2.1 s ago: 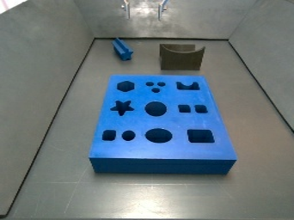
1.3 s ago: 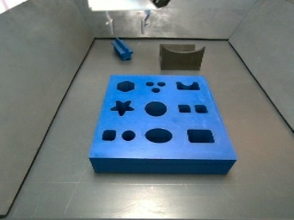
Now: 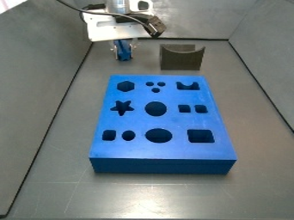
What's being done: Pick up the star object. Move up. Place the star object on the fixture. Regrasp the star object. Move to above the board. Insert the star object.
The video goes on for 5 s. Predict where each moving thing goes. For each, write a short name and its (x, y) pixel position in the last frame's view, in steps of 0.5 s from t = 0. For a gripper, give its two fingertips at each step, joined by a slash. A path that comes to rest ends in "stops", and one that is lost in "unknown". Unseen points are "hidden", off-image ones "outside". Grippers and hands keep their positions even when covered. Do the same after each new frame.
blue star peg: (123, 49) (123, 48) (124, 46) (125, 39) (125, 24) (125, 10) (124, 1) (130, 16) (139, 32) (153, 30) (173, 9)
gripper: (130, 57)/(120, 59) (131, 56)/(120, 57) (133, 56)/(122, 58) (133, 47)/(122, 48) (132, 34)/(121, 35) (132, 18)/(120, 20) (131, 0)/(118, 2) (135, 22)/(121, 23) (148, 43)/(134, 42) (160, 45)/(146, 44) (183, 12)/(169, 13)

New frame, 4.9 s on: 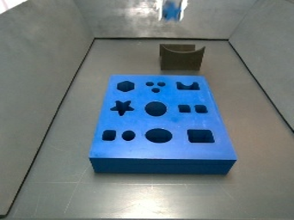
blue star peg: (171, 11) (181, 2) (184, 6) (183, 21) (183, 39) (183, 43) (181, 45) stops
gripper: (179, 20)/(165, 20) (192, 6)/(177, 7) (195, 6)/(180, 7) (192, 29)/(178, 29) (190, 50)/(178, 49) (195, 51)/(172, 50) (201, 37)/(173, 37) (206, 14)/(175, 14) (212, 1)/outside (211, 2)/outside (209, 2)/outside

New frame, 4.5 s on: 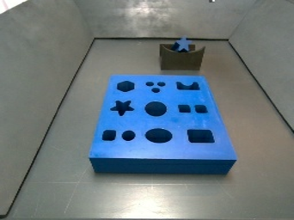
blue star peg: (181, 45) (181, 45) (181, 45) (181, 45) (181, 45) (181, 45) (181, 45) (181, 45) (182, 44) (185, 37) (188, 29)
gripper: (211, 2)/outside (209, 2)/outside outside outside outside outside (197, 20)/(168, 20) (195, 37)/(167, 38) (194, 49)/(168, 49) (187, 49)/(175, 49) (194, 34)/(181, 34)

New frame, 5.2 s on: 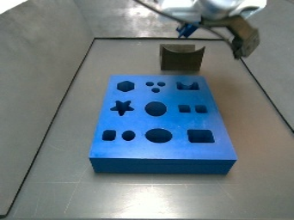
blue star peg: (189, 26) (194, 6) hidden hidden hidden hidden hidden hidden hidden (139, 1) (140, 14)
gripper: (197, 27)/(183, 27) (204, 3)/(189, 3) outside outside outside outside outside outside outside outside outside

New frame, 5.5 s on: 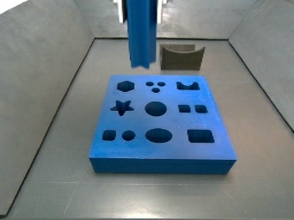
blue star peg: (142, 30) (134, 50) (123, 67) (121, 78) (121, 83) (120, 85) (120, 86) (118, 86) (116, 87) stops
gripper: (156, 25)/(131, 24) (146, 47)/(123, 46) (136, 63)/(114, 61) (134, 77)/(114, 74) (132, 79)/(112, 75) (131, 82)/(113, 79) (131, 83)/(113, 79) (130, 84)/(112, 79) (127, 84)/(109, 79) stops

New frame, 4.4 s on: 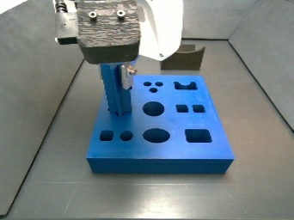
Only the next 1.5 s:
gripper: (127, 86)/(111, 79) (127, 84)/(111, 78) (126, 85)/(110, 79) (123, 93)/(108, 86)

